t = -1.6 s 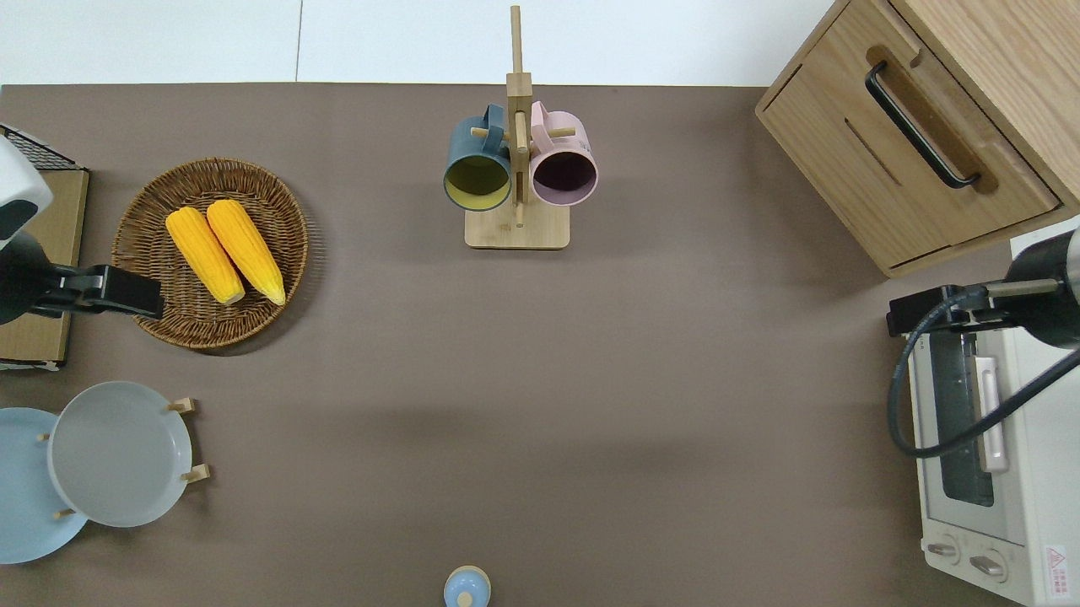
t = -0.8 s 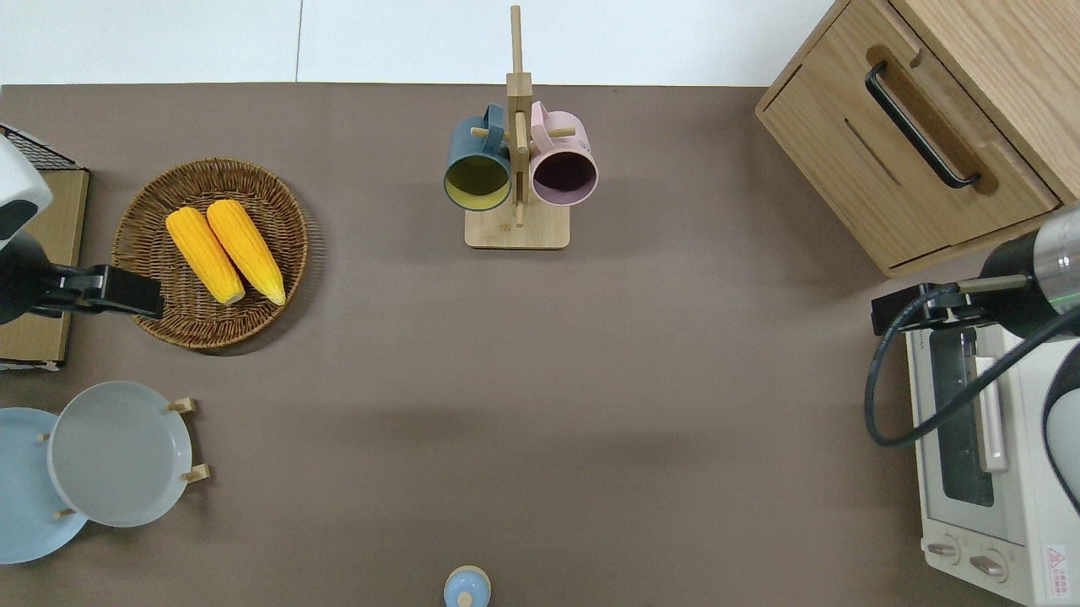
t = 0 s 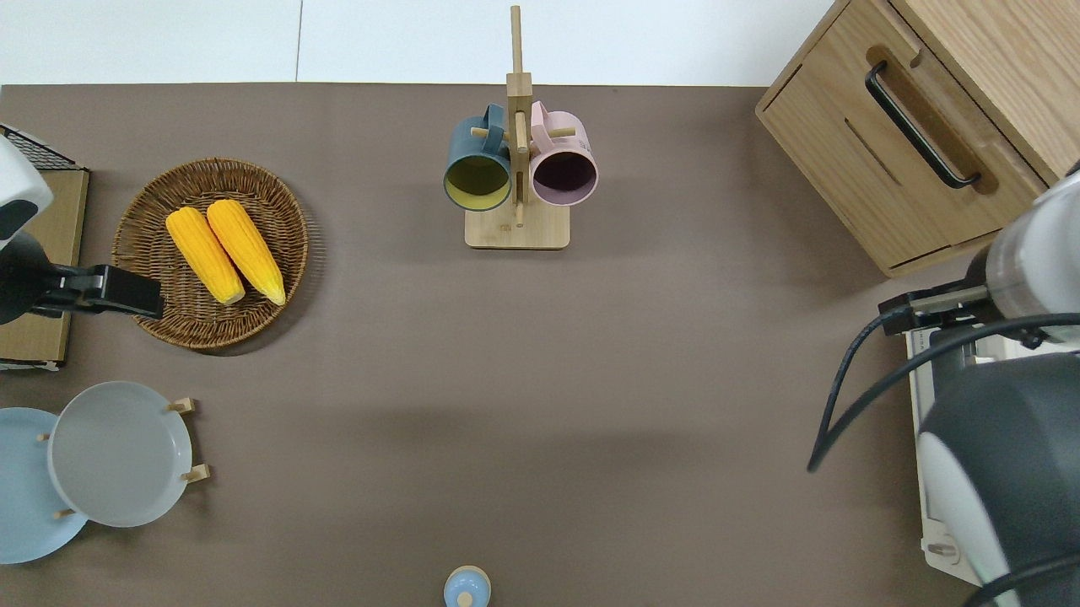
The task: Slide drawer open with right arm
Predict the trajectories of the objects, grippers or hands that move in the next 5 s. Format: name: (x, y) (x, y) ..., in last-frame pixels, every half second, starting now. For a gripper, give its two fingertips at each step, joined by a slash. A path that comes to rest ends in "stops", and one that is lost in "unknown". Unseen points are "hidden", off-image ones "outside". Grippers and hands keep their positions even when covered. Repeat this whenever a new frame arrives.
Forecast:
robot's right gripper: (1023, 298)/(912, 318) (1021, 274)/(906, 311) (997, 230)/(898, 278) (980, 166)/(897, 225) (946, 130)/(882, 188) (931, 122)/(873, 169) (941, 111)/(888, 152) (944, 109)/(893, 145) (947, 102)/(897, 135) (947, 91)/(899, 125) (921, 100)/(911, 108)

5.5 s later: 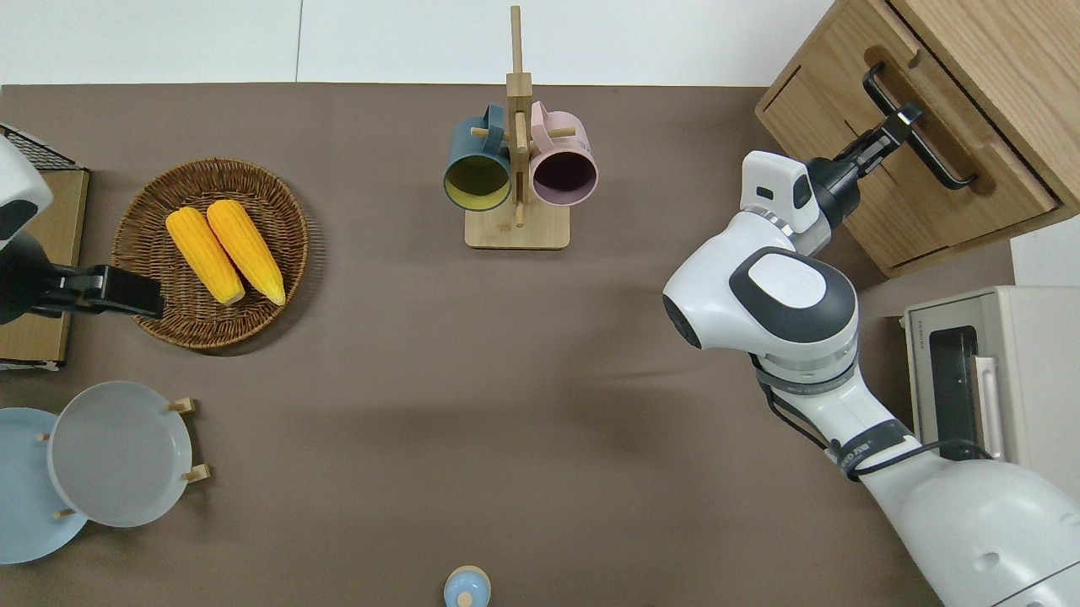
wooden drawer with black handle: (1006, 76) (974, 98) (928, 130) (892, 155) (855, 180) stops
small green packet: hidden (940, 143) (893, 177) (853, 206) (814, 235) (807, 241) (807, 241) (807, 241) (807, 241) (807, 241) hidden
robot's right gripper: (917, 103)/(908, 109) (881, 128)/(873, 134) (830, 165)/(823, 170) (782, 202)/(776, 206) (742, 234)/(737, 238) (738, 239)/(733, 243) (735, 239)/(718, 252) (728, 240)/(703, 261) (710, 253)/(672, 274) (697, 275)/(629, 293) (783, 303)/(680, 304)

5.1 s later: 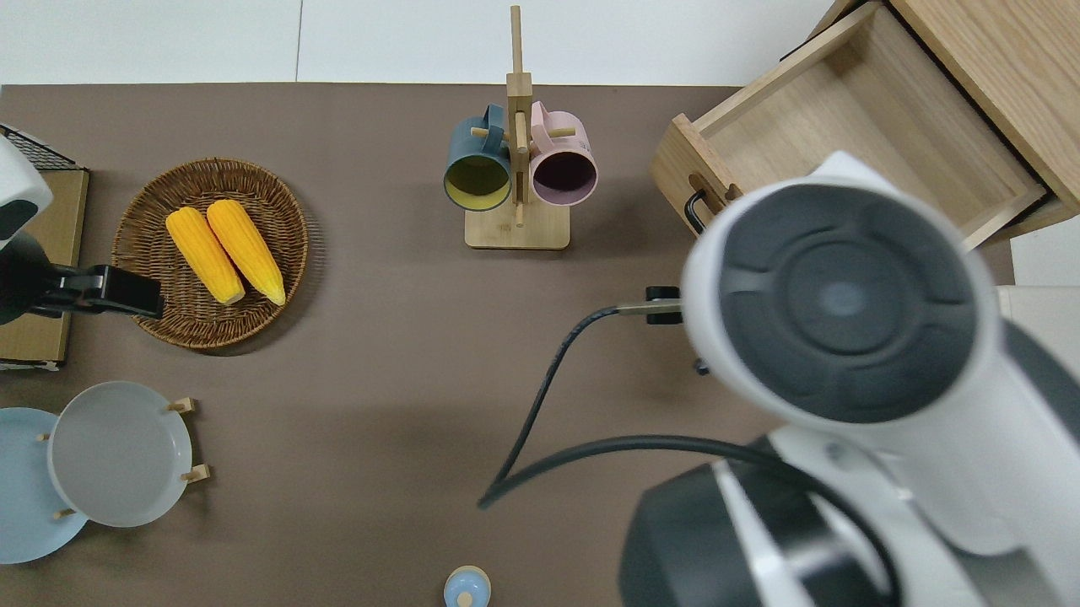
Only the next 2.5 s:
robot's right gripper: (802, 306)/(696, 306) (935, 320)/(824, 319) (997, 326)/(894, 325) (1007, 331)/(911, 334) (1007, 328)/(912, 331) (1015, 315)/(919, 317)

